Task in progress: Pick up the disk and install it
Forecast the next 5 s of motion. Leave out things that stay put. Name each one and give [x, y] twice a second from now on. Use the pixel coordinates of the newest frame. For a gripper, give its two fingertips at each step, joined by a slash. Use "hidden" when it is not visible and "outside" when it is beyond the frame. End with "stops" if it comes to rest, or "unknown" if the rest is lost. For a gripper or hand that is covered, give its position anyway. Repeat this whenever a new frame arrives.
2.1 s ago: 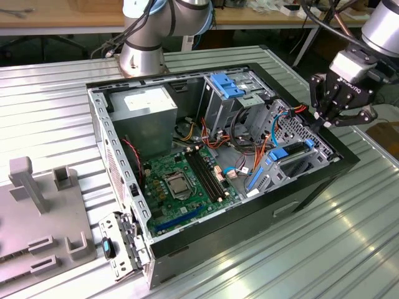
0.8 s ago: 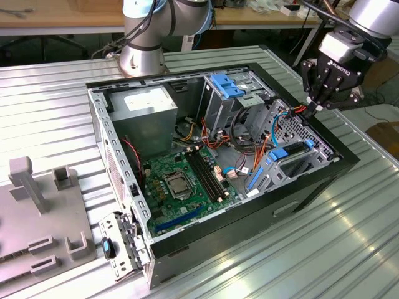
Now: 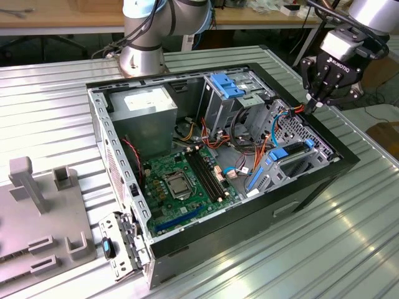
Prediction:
gripper: [307, 110]/[307, 110] [306, 110]/[306, 110] [306, 110]/[306, 110] [308, 107]/[308, 107] [307, 106]/[307, 106] [307, 105]/[307, 105] [308, 103]/[308, 103] [307, 102]/[311, 104] [303, 99]/[317, 106] [301, 100]/[317, 106] [298, 100]/[315, 105]

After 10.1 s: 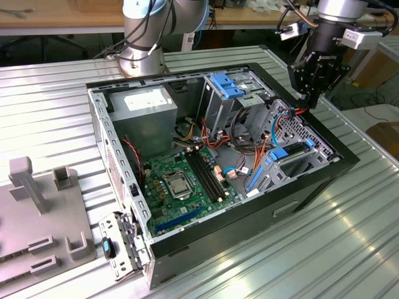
gripper: [300, 108]/[309, 107] [300, 108]/[309, 107] [300, 108]/[308, 107] [303, 108]/[306, 108] [298, 109]/[301, 108] [298, 109]/[301, 109] [297, 109]/[300, 109] [296, 109]/[299, 109] [300, 103]/[303, 103] stops

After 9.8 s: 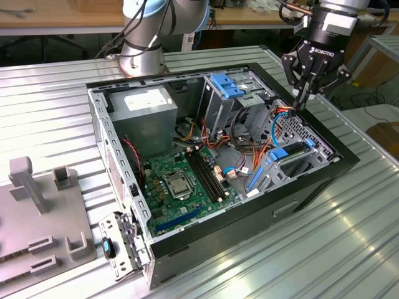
multicolored SATA power cable: [273, 120] [274, 121] [277, 123] [279, 125] [281, 126] [282, 127] stops
gripper: [294, 107]/[298, 108] [293, 107]/[296, 108] [297, 112]/[301, 113] [301, 116]/[304, 117] [301, 117]/[305, 118] [304, 116]/[308, 117] stops

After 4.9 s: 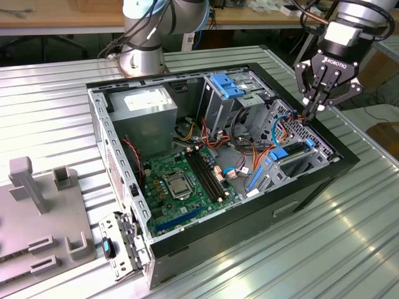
gripper: [305, 116]/[308, 117] [308, 116]/[311, 118] [311, 119]/[315, 121] [311, 118]/[314, 120] [313, 120]/[316, 122] [313, 120]/[316, 122] [311, 121]/[315, 123] [310, 122]/[313, 124] [306, 122]/[309, 124] stops

